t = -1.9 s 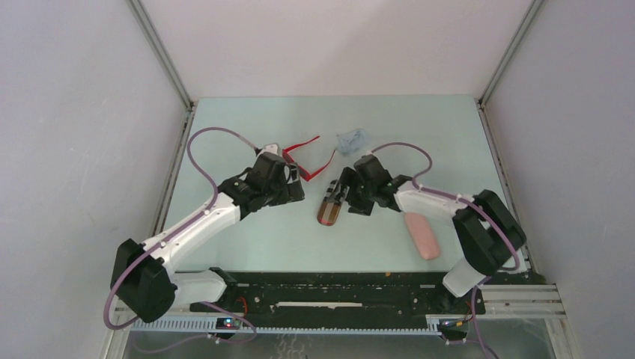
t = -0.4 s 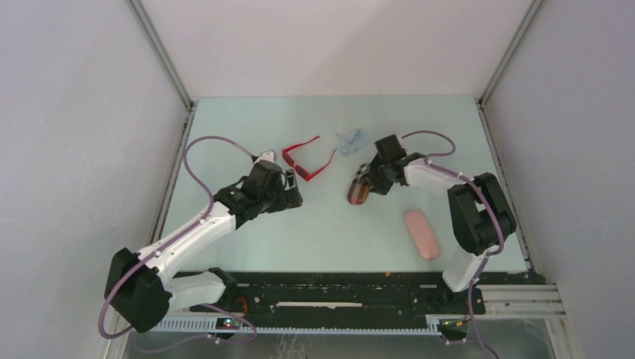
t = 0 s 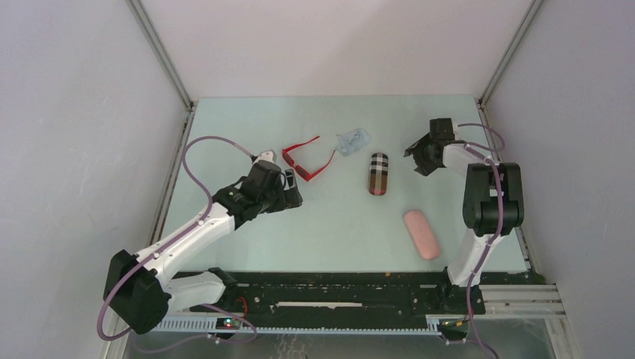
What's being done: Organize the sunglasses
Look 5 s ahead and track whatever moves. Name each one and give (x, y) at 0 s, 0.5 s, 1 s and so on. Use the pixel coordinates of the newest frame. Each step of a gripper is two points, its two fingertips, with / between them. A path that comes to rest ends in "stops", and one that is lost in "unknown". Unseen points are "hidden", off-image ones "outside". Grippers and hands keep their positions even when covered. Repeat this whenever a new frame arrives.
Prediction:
pink glasses case: (422, 234) (422, 234) (419, 235) (406, 230) (388, 223) (367, 214) (343, 204) (329, 200) (327, 200) (325, 199) (324, 195)
robot's left gripper: (275, 203)/(300, 198) (275, 204)/(300, 198) (277, 204)/(302, 199) (280, 204)/(305, 199) (283, 205)/(308, 200) (297, 198)/(315, 191) (316, 195)/(323, 190) (322, 191)/(324, 189) (323, 190)/(323, 187) (322, 190)/(320, 187) (320, 188)/(317, 185)
robot's right gripper: (405, 156)/(415, 169) (407, 167)/(422, 179) (413, 221)/(432, 236) (402, 232)/(425, 246) (393, 235)/(410, 243) (345, 209)/(353, 214) (331, 205)/(333, 210) (325, 205)/(324, 210) (324, 205)/(321, 210) (325, 200)/(321, 209) (327, 192)/(322, 205)

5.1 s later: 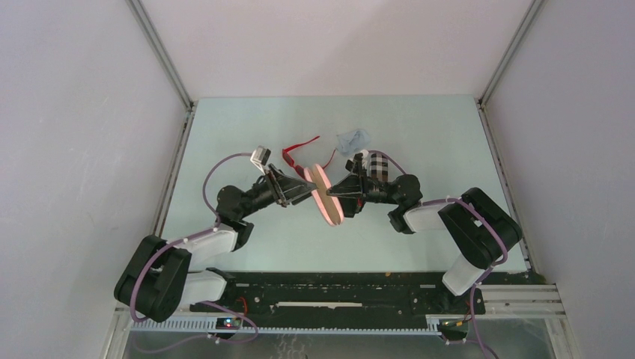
robot's left gripper: (319, 188)/(316, 185) (316, 189)/(313, 187) (316, 189)/(313, 188) (318, 197)/(314, 200) (320, 198)/(317, 198) (320, 198)/(319, 195) (321, 196)/(320, 192) (320, 193)/(318, 189) (317, 190)/(315, 185) (314, 186)/(311, 184) (312, 185)/(309, 184)
robot's right gripper: (327, 192)/(322, 205) (327, 190)/(322, 205) (328, 187)/(323, 204) (332, 175)/(325, 195) (338, 178)/(334, 194) (335, 209)/(339, 215) (328, 216)/(331, 221) (329, 210)/(329, 215) (331, 200)/(327, 211) (333, 193)/(328, 206) (334, 188)/(329, 201)

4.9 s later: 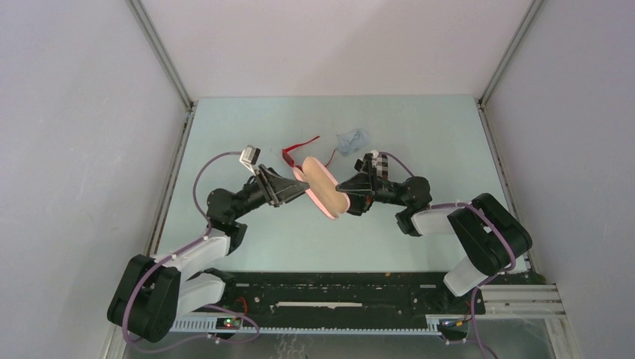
pink glasses case: (322, 187) (323, 187) (321, 203) (317, 211) (320, 208) (321, 206) (323, 204) (324, 200) (326, 195) (327, 202) (330, 202)
robot's left gripper: (312, 185)/(309, 184) (311, 185)/(309, 185) (315, 195)/(310, 199) (315, 198)/(310, 203) (319, 195)/(315, 196) (319, 195)/(316, 194) (319, 194)/(316, 193) (318, 193)/(315, 192) (315, 189)/(310, 191) (314, 196)/(309, 203) (317, 197)/(313, 201)
robot's right gripper: (334, 189)/(329, 203) (335, 186)/(328, 202) (333, 183)/(327, 202) (337, 181)/(331, 199) (332, 202)/(335, 202) (324, 220)/(330, 218) (315, 220)/(321, 219) (327, 207)/(326, 212) (334, 196)/(327, 205) (336, 186)/(328, 201) (345, 183)/(345, 191)

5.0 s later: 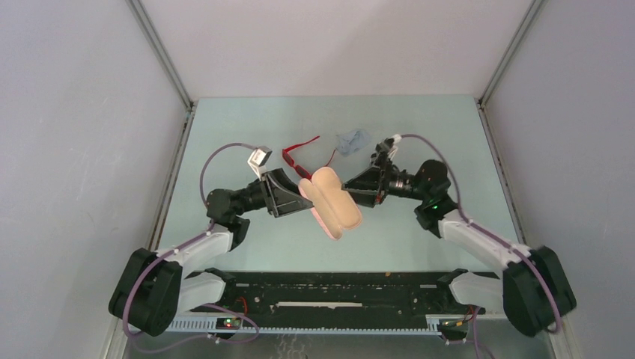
plaid glasses case: (378, 174) (378, 174) (378, 174) (378, 174) (378, 174) (378, 174) (378, 174) (378, 174) (401, 175) (436, 178) (438, 178)
robot's left gripper: (317, 197)/(313, 201) (319, 198)/(316, 200) (320, 196)/(317, 197) (322, 195)/(320, 193) (307, 181)/(319, 181) (284, 182)/(303, 180) (282, 185)/(301, 183) (282, 185)/(301, 183) (281, 186)/(301, 183) (283, 189)/(302, 186) (283, 195)/(303, 189)
robot's right gripper: (343, 185)/(341, 195) (345, 206)/(350, 208) (343, 212)/(344, 212) (347, 208)/(348, 208) (361, 208)/(363, 208) (352, 210)/(353, 209) (349, 199)/(360, 194) (374, 160)/(398, 163) (374, 177)/(392, 179) (424, 178)/(441, 187) (408, 157)/(432, 168)

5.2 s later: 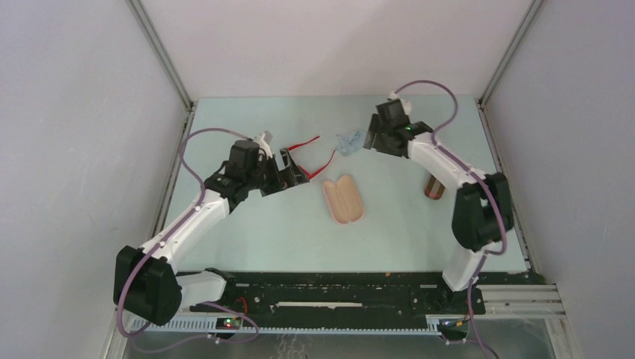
light blue cleaning cloth: (352, 142) (352, 142) (352, 143) (358, 153) (389, 184) (392, 187) (392, 187) (392, 187) (392, 187) (392, 185) (393, 180)
robot's left gripper: (286, 187)/(307, 179) (289, 187)/(309, 178) (291, 190)/(311, 182) (297, 189)/(316, 180) (315, 196)/(335, 190) (348, 180)/(369, 177) (360, 169)/(378, 167) (367, 182)/(382, 182) (383, 188)/(383, 188) (380, 161)/(380, 161) (370, 155)/(385, 154)
robot's right gripper: (370, 145)/(389, 150) (344, 141)/(353, 142) (345, 148)/(348, 149) (366, 151)/(366, 151) (399, 211)/(402, 212) (407, 198)/(413, 202) (403, 190)/(408, 193) (402, 198)/(408, 203) (404, 204)/(404, 204) (408, 169)/(408, 169) (401, 188)/(413, 196)

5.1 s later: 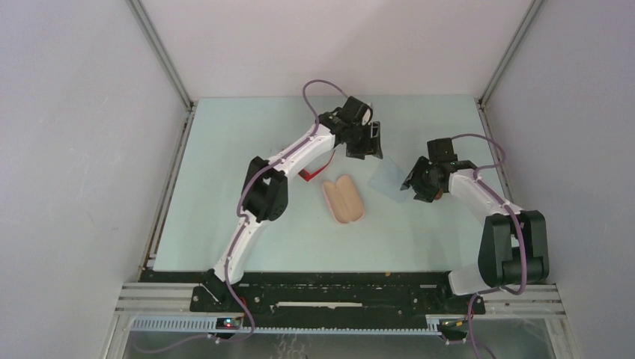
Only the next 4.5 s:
pink glasses case: (342, 199) (342, 199) (342, 199) (342, 199) (342, 199) (342, 199) (342, 199) (341, 201) (336, 208) (331, 214)
light blue cleaning cloth: (393, 179) (393, 179) (393, 179) (393, 179) (393, 179) (393, 175) (397, 151) (396, 159) (391, 186) (389, 192)
robot's left gripper: (365, 158)/(381, 156) (364, 170)/(377, 171) (364, 184)/(373, 185) (373, 186)/(373, 186) (375, 187)/(375, 187) (375, 186)/(375, 186) (390, 136)/(390, 136) (378, 165)/(378, 165) (373, 198)/(373, 198) (363, 205)/(367, 205)
robot's right gripper: (404, 188)/(415, 196) (412, 196)/(415, 198) (409, 195)/(412, 198) (404, 198)/(410, 203) (401, 198)/(404, 200) (405, 194)/(405, 194) (418, 140)/(418, 140) (408, 173)/(408, 173) (404, 207)/(404, 207) (400, 213)/(400, 213)

